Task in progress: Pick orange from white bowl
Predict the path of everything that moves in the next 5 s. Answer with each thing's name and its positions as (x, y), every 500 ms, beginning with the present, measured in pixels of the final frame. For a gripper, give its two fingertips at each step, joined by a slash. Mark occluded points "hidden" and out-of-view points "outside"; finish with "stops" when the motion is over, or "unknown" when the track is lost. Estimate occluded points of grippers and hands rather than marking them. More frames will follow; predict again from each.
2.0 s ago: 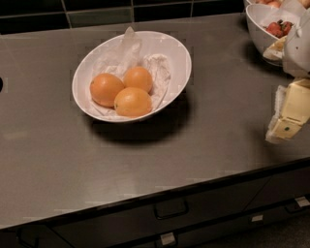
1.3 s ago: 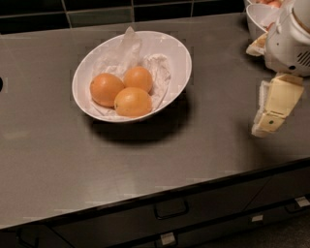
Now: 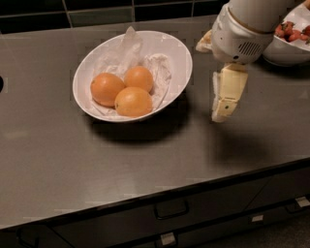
robot gripper: (217, 120)/(198, 49) (210, 116)/(189, 47) (197, 111)/(172, 41) (176, 110)/(148, 43) (160, 113)/(132, 50) (156, 110)/(127, 48) (144, 101)/(111, 43) (133, 97)/(100, 41) (128, 97)/(98, 40) (122, 101)/(95, 44) (119, 106)/(103, 48)

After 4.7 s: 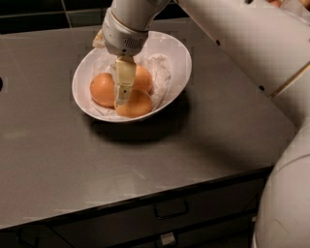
robot gripper: (120, 103)/(95, 46) (118, 108)/(107, 49) (115, 111)/(115, 54) (113, 110)/(114, 55) (109, 108)/(113, 56) (107, 106)/(110, 57) (104, 104)/(108, 58) (103, 102)/(106, 60) (104, 103)/(107, 62) (105, 104)/(108, 66) (104, 106)/(108, 69)

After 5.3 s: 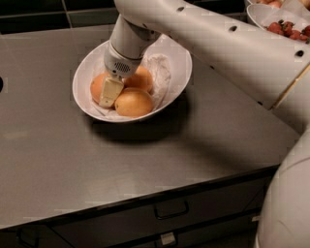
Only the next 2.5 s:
orange: (107, 90) (107, 90) (107, 89) (107, 89) (107, 86) (106, 79)
robot gripper: (105, 106)/(108, 72) (104, 107)/(108, 75) (104, 107)/(108, 76) (105, 107)/(108, 76) (103, 104)/(108, 73) (102, 98)/(107, 66)

